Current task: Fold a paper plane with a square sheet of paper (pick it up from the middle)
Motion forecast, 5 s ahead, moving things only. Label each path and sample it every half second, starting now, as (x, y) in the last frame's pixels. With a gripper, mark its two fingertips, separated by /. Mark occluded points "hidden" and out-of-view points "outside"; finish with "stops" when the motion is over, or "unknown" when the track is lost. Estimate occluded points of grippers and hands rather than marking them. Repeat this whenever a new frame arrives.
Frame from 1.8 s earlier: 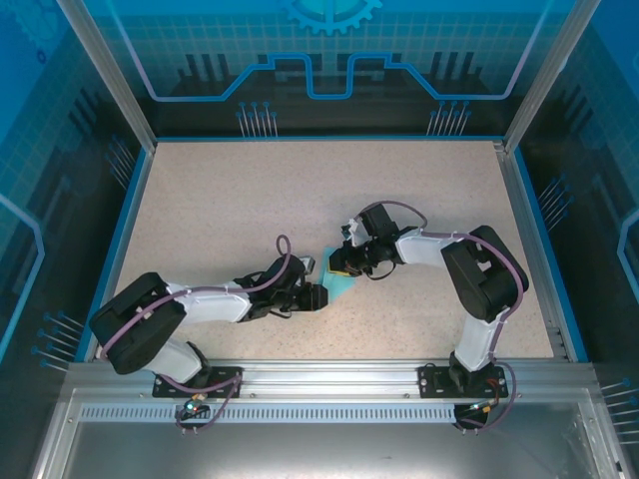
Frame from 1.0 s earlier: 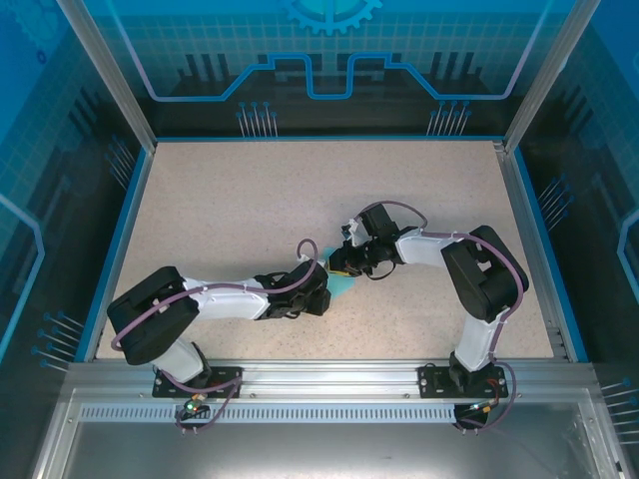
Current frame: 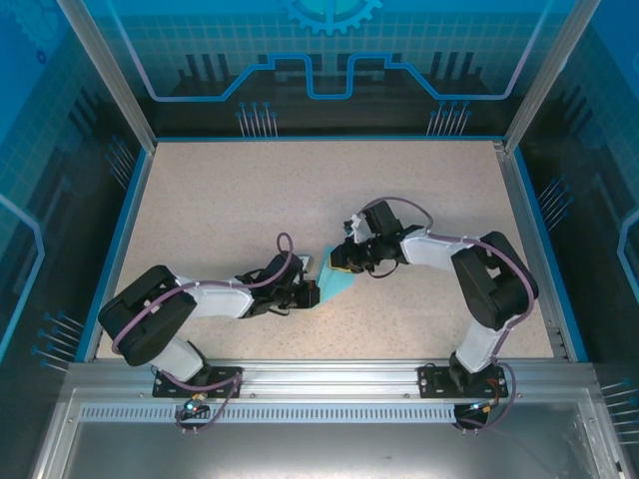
robot's left gripper: (318, 296)/(318, 296) (321, 297)/(321, 296) (320, 295)/(321, 295) (321, 294)/(321, 294) (321, 294)/(322, 294) (321, 295)/(323, 294) (319, 298)/(319, 298) (315, 302)/(317, 302) (314, 304)/(317, 303) (304, 314)/(306, 313) (322, 284)/(324, 284)

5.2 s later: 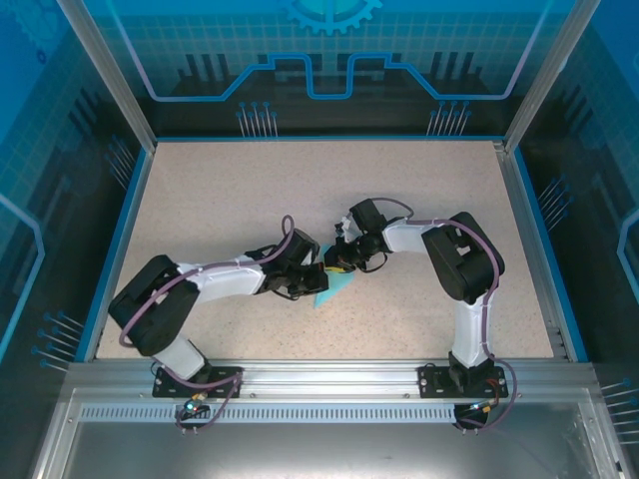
robot's left gripper: (325, 287)/(326, 287) (321, 294)/(321, 294) (310, 310)/(313, 309) (319, 292)/(321, 291) (322, 289)/(323, 289) (322, 289)/(322, 289) (323, 289)/(323, 289) stops
robot's right gripper: (324, 268)/(327, 270) (324, 268)/(327, 270) (324, 268)/(327, 269) (324, 268)/(327, 270) (323, 267)/(327, 269) (328, 255)/(328, 255) (331, 265)/(332, 265) (349, 247)/(350, 247) (353, 235)/(355, 235) (343, 250)/(344, 250) (363, 235)/(364, 236)

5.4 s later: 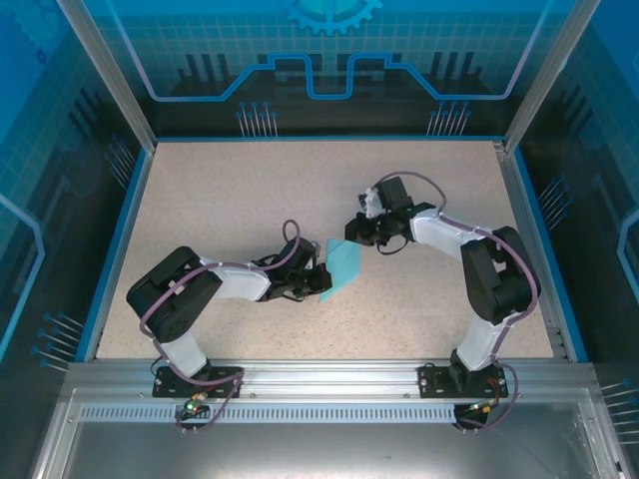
robot's left gripper: (328, 286)/(328, 286) (329, 285)/(329, 285) (320, 293)/(321, 293) (325, 295)/(327, 295) (318, 304)/(319, 304) (323, 280)/(325, 279) (327, 273)/(330, 272) (324, 275)/(327, 275) stops
robot's right gripper: (345, 237)/(347, 238) (335, 266)/(336, 267) (336, 267)/(337, 267) (335, 267)/(337, 267) (335, 267)/(336, 268) (337, 263)/(340, 264) (359, 268)/(367, 271) (353, 271)/(360, 274) (347, 265)/(354, 269) (346, 268)/(354, 274) (340, 267)/(349, 274)

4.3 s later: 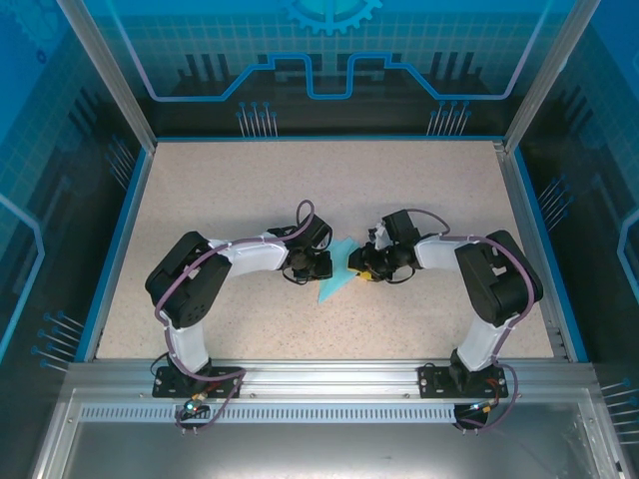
light blue folded paper: (340, 264) (339, 264) (338, 264) (339, 262) (353, 251) (381, 250) (365, 267) (341, 274) stops
robot's left gripper: (323, 275)/(327, 275) (321, 273)/(325, 272) (321, 273)/(325, 272) (318, 272)/(323, 271) (315, 271)/(321, 269) (291, 260)/(300, 258) (268, 272)/(277, 268) (267, 274)/(279, 268) (285, 279)/(296, 273) stops
robot's right gripper: (348, 268)/(355, 273) (340, 270)/(349, 277) (337, 258)/(346, 265) (335, 261)/(343, 267) (337, 260)/(338, 261) (385, 238)/(387, 237) (346, 268)/(354, 263) (347, 252)/(372, 251) (346, 287)/(370, 275) (349, 291)/(369, 278) (362, 284)/(368, 281)

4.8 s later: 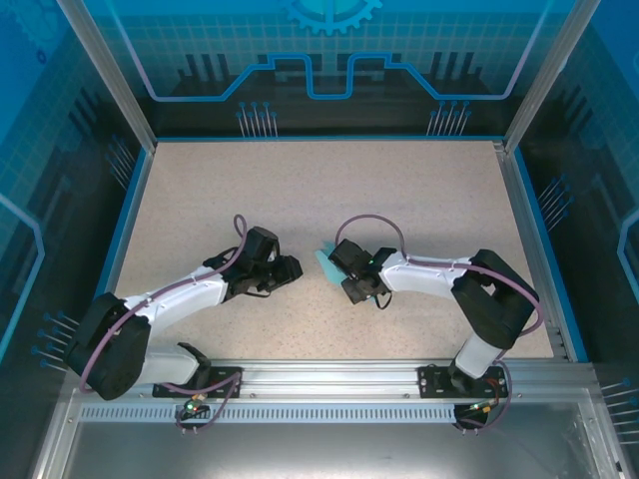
light blue folded paper: (341, 271) (337, 269) (333, 267) (329, 264) (329, 264) (337, 264) (339, 265) stops
robot's left gripper: (287, 278)/(299, 272) (287, 278)/(299, 272) (261, 272)/(275, 264) (258, 278)/(273, 269) (287, 279)/(301, 272) (296, 280)/(311, 273) (313, 276)/(328, 268) (329, 272)/(335, 268) (331, 272)/(331, 272) (333, 271)/(333, 271) (335, 269)/(335, 269)
robot's right gripper: (355, 290)/(368, 282) (375, 271)/(380, 268) (344, 289)/(356, 281) (341, 273)/(355, 270) (337, 284)/(339, 284) (348, 278)/(350, 278) (350, 278)/(352, 279) (350, 278)/(352, 279) (349, 275)/(354, 278) (364, 261)/(370, 261) (366, 262)/(379, 258)

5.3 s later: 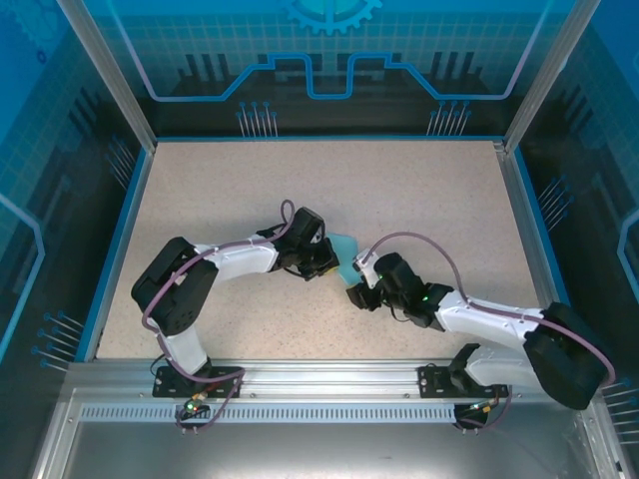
light blue folded paper: (342, 262) (341, 261) (342, 263) (342, 265) (344, 265) (347, 265) (349, 264) (353, 263) (358, 263) stops
robot's left gripper: (336, 267)/(336, 267) (337, 267)/(337, 267) (336, 269)/(336, 269) (332, 272)/(338, 268) (313, 262)/(328, 253) (311, 263)/(324, 256) (326, 265)/(335, 260) (341, 271)/(349, 266) (346, 266)/(355, 261) (354, 259)/(362, 254) (357, 259)/(365, 254)
robot's right gripper: (350, 288)/(363, 278) (340, 289)/(351, 277) (344, 283)/(349, 277) (347, 281)/(347, 281) (346, 279)/(346, 279) (353, 279)/(353, 279) (357, 278)/(357, 278) (359, 279)/(359, 279) (363, 277)/(363, 277) (364, 280)/(364, 280) (364, 279)/(369, 282)

